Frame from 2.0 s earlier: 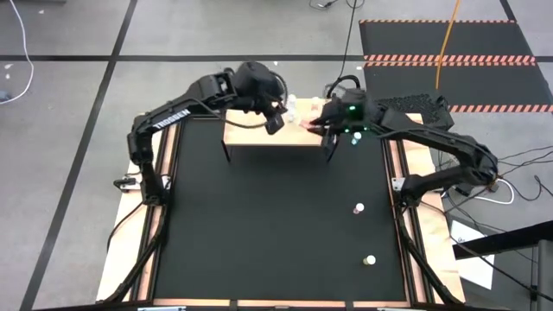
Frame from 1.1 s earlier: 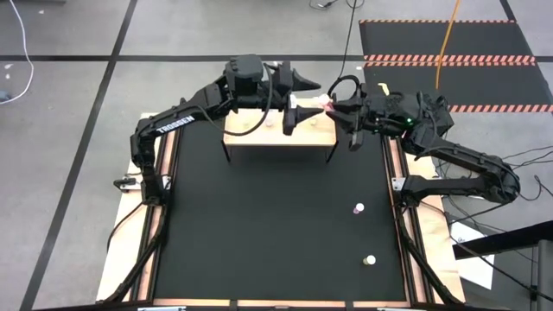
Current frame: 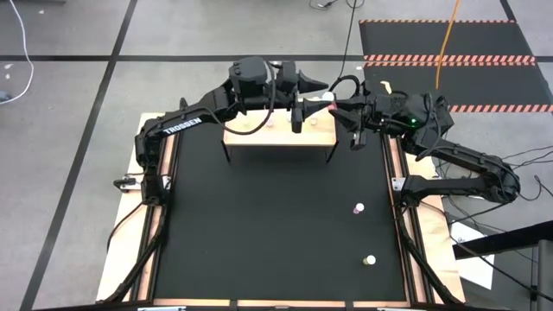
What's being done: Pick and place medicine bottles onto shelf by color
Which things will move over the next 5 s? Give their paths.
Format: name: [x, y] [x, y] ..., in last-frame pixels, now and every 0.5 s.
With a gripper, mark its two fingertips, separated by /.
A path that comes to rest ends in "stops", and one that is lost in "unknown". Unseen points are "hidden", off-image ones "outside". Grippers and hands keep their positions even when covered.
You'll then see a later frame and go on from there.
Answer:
red medicine bottle with white cap: [330, 101] [330, 101] [329, 100] [326, 103] [320, 113] [314, 122] [311, 128] stops
left gripper: [329, 86]/[332, 103] [330, 88]/[332, 102] [330, 90]/[331, 100] [327, 93]/[329, 103] [322, 103]/[323, 113] [317, 113]/[318, 123] [314, 120]/[315, 129] stops
right gripper: [332, 102]/[328, 111] [331, 102]/[328, 111] [331, 100]/[327, 110] [335, 99]/[331, 110] [348, 102]/[343, 112] [361, 105]/[354, 115] [365, 105]/[358, 115] [356, 103]/[350, 111] [350, 102]/[346, 108] stops

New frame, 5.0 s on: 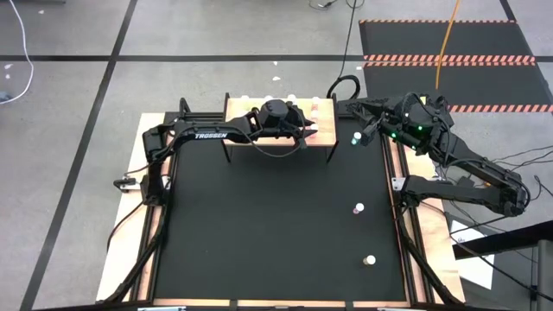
left gripper: [316, 123]/[318, 131] [316, 122]/[318, 132] [315, 118]/[319, 133] [320, 123]/[321, 143] [342, 173]/[336, 194] [348, 202]/[341, 222] [351, 203]/[343, 222] [349, 189]/[345, 208] [345, 163]/[342, 182] [334, 143]/[333, 163] [321, 126]/[323, 146]
right gripper: [350, 102]/[346, 108] [350, 102]/[346, 108] [350, 103]/[346, 110] [353, 112]/[349, 124] [361, 136]/[356, 144] [367, 147]/[362, 154] [357, 156]/[353, 164] [365, 155]/[357, 162] [357, 143]/[352, 155] [354, 137]/[350, 149] [353, 131]/[350, 144]

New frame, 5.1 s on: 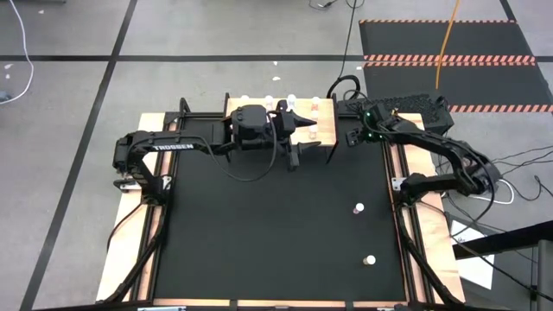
left gripper: [318, 123]/[321, 143] [318, 123]/[321, 143] [317, 123]/[321, 142] [298, 122]/[303, 138] [252, 121]/[257, 130] [227, 118]/[234, 130] [223, 114]/[230, 129] [223, 111]/[230, 125] [223, 107]/[230, 122] [226, 101]/[234, 113] [259, 110]/[263, 124]
right gripper: [353, 130]/[350, 143] [353, 132]/[351, 142] [360, 134]/[358, 143] [358, 132]/[355, 141] [328, 123]/[326, 132] [301, 121]/[299, 130] [291, 122]/[289, 131] [292, 121]/[290, 132] [293, 121]/[290, 133] [300, 111]/[295, 122] [322, 103]/[317, 117]

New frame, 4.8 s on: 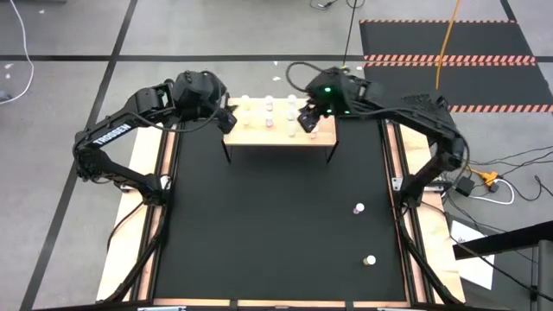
left gripper: [229, 97]/[239, 106] [304, 129]/[299, 150] [360, 193]/[351, 217] [363, 210]/[354, 231] [365, 227]/[357, 245] [363, 217]/[359, 237] [362, 206]/[357, 224] [361, 199]/[355, 216] [360, 199]/[355, 215] [360, 199]/[355, 215] [362, 198]/[359, 211]
right gripper: [307, 101]/[300, 111] [346, 107]/[342, 126] [364, 149]/[358, 156] [360, 157]/[353, 164] [356, 165]/[349, 172] [354, 170]/[348, 177] [355, 167]/[350, 174] stops

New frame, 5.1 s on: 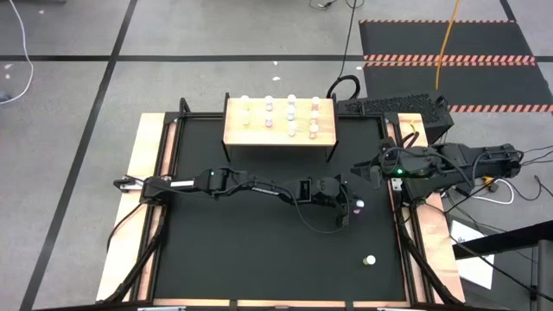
pink medicine bottle with white cap: [359, 206] [359, 208] [359, 209] [359, 209] [359, 209] [361, 202] [355, 187] [344, 184] [310, 171] [280, 139] [270, 127]
left gripper: [362, 198]/[359, 210] [362, 200]/[358, 213] [359, 203]/[357, 213] [359, 204]/[357, 213] [359, 204]/[357, 213] [362, 196]/[360, 206] [356, 182]/[354, 191] [345, 178]/[342, 188] [312, 166]/[310, 176] [281, 131]/[284, 141] [271, 117]/[276, 126]
right gripper: [354, 164]/[350, 171] [353, 165]/[349, 172] [353, 165]/[349, 172] [353, 165]/[349, 172] [353, 165]/[349, 172] [355, 164]/[351, 171] [362, 157]/[358, 163] [367, 150]/[363, 156] [368, 144]/[364, 150] [362, 142]/[358, 148] [357, 142]/[352, 147]

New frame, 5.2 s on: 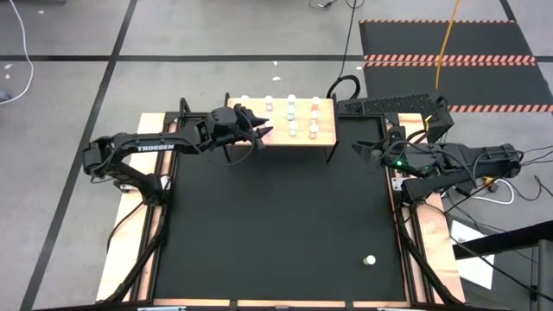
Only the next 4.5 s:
left gripper: [270, 119]/[274, 127] [269, 120]/[272, 128] [269, 123]/[274, 131] [269, 124]/[273, 132] [272, 127]/[275, 136] [289, 143]/[286, 157] [306, 159]/[297, 178] [338, 192]/[324, 212] [367, 236]/[352, 256] [370, 248]/[358, 267]

